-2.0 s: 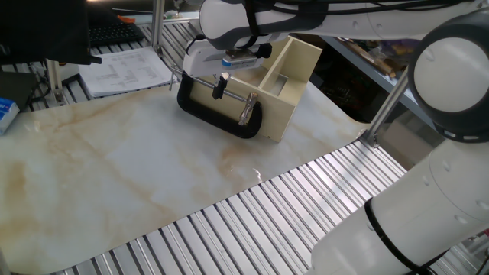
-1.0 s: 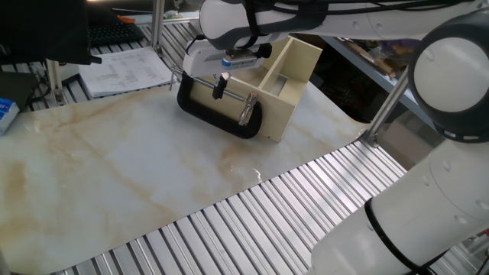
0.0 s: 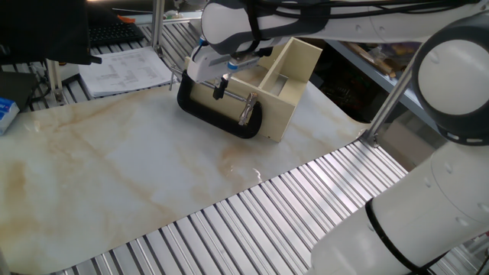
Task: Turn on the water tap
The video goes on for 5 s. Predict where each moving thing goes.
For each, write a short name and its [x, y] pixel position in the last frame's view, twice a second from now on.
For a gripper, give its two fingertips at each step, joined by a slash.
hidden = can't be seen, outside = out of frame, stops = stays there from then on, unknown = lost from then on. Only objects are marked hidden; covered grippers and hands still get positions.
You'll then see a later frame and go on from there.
gripper: [217, 97]/[217, 97] [224, 96]/[224, 96] [227, 94]/[227, 94] [228, 87]/[228, 87] [228, 82]/[228, 82] [226, 90]/[226, 90] [222, 76]/[222, 76] [221, 74]/[221, 74] [222, 75]/[222, 75] [224, 80]/[224, 80] [228, 84]/[228, 84]

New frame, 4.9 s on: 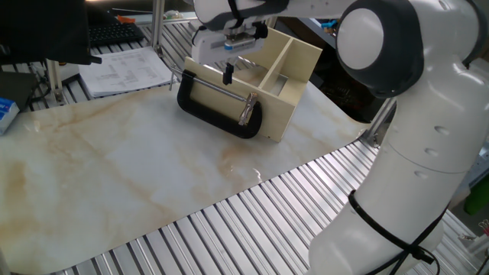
gripper: [227, 83]/[227, 83] [229, 84]/[229, 84] [228, 84]/[228, 84] [221, 88]/[221, 88] [230, 95]/[230, 95] [231, 96]/[231, 96] [232, 94]/[232, 94] [232, 94]/[232, 94] [231, 94]/[231, 94] [239, 94]/[239, 94] [240, 100]/[240, 100]

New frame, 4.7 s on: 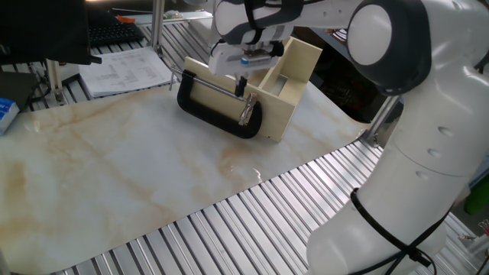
gripper: [239, 94]/[239, 94] [244, 100]/[244, 100] [248, 101]/[248, 101] [251, 102]/[251, 102] [252, 103]/[252, 103] [255, 106]/[255, 106] [257, 106]/[257, 106] [261, 106]/[261, 106] [264, 107]/[264, 107] stops

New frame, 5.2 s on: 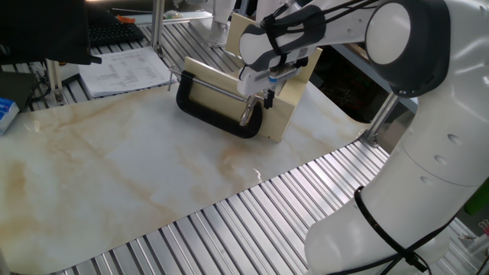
gripper: [267, 107]/[267, 107] [268, 107]/[268, 107] [270, 107]/[270, 107] [270, 108]/[270, 108] [268, 109]/[268, 109] [261, 107]/[261, 107] [253, 104]/[253, 104] [248, 89]/[248, 89] [248, 86]/[248, 86] [250, 81]/[250, 81] [250, 76]/[250, 76]

